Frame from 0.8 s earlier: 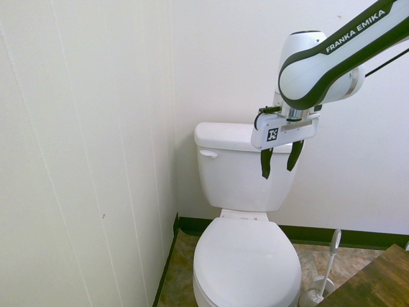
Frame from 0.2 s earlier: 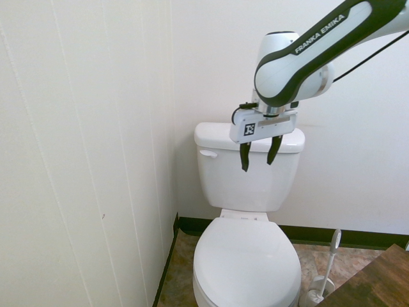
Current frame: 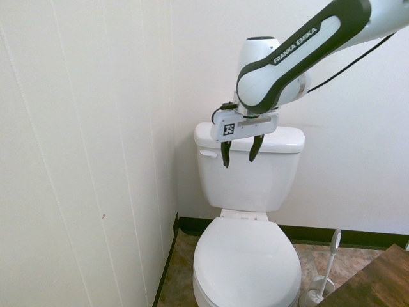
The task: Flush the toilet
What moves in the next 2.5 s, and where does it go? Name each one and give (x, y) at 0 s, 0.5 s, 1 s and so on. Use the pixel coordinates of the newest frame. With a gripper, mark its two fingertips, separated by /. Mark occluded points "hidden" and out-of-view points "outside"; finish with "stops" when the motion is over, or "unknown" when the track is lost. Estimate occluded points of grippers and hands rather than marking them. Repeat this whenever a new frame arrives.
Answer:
robot gripper: (227, 168)/(251, 161) (205, 157)/(229, 153) (201, 152)/(216, 150) (202, 153)/(212, 151) (203, 154)/(209, 153) (204, 155)/(205, 155)

